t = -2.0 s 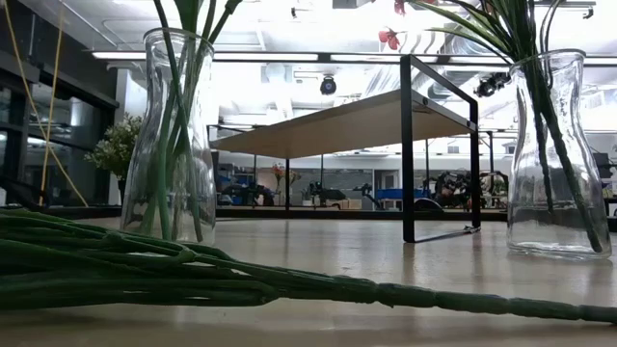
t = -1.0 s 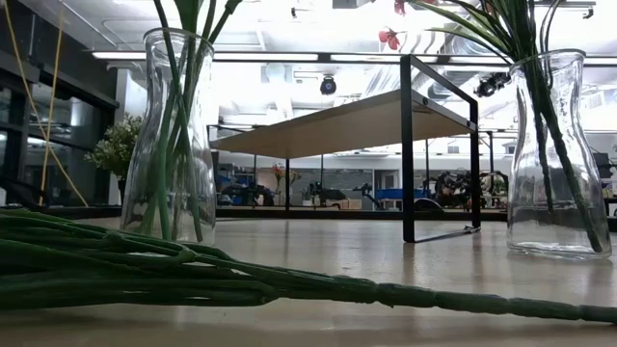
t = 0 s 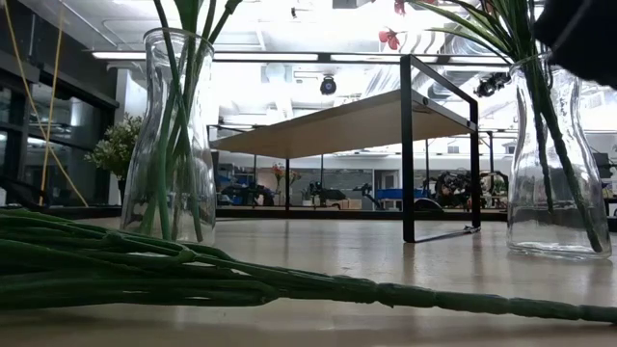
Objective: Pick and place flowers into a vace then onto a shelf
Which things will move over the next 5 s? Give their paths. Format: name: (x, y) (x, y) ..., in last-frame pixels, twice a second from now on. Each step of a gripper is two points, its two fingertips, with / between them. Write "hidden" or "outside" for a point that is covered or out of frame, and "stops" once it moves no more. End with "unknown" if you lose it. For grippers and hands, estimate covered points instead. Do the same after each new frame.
purple flower bunch with green stems: (164, 270) (164, 270) (164, 270) (164, 270) (164, 270) (164, 271) (164, 273) (163, 274) (161, 276) (165, 279) (193, 284)
black robot gripper: (578, 73)/(542, 34) (521, 149)/(515, 75) (511, 287)/(497, 135) (457, 253)/(473, 120) (359, 225)/(428, 120) (303, 235)/(394, 149) (258, 254)/(362, 186) (239, 273)/(330, 227) (218, 299)/(275, 264) (225, 323)/(255, 296) (347, 337)/(371, 304)

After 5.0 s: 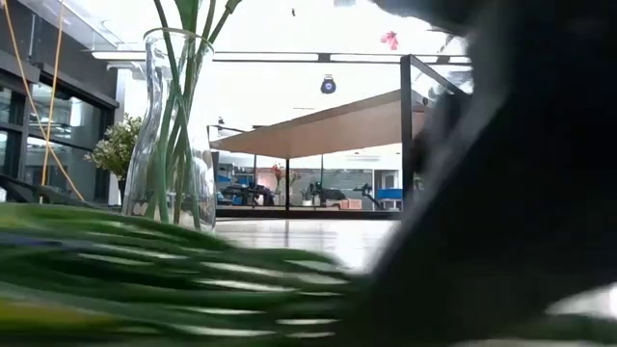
purple flower bunch with green stems: (193, 284) (185, 188) hidden hidden hidden hidden hidden hidden hidden hidden hidden
black robot gripper: (347, 337)/(371, 304) (439, 205)/(447, 175) outside outside outside outside outside outside outside outside outside

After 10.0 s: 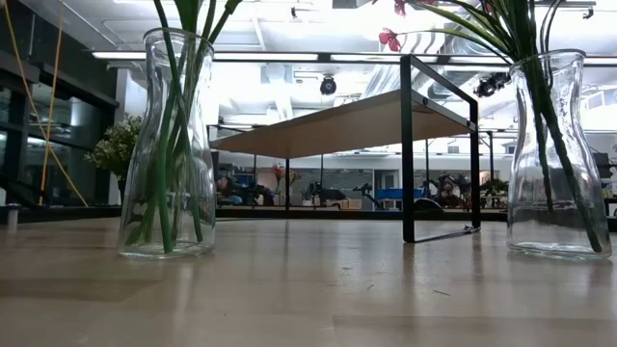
purple flower bunch with green stems: hidden hidden hidden hidden hidden hidden hidden (523, 19) (534, 28) stops
red flower bunch with green leaves: (513, 53) (513, 53) (513, 53) (513, 53) (513, 53) (513, 53) (513, 53) (514, 55) (521, 66) stops

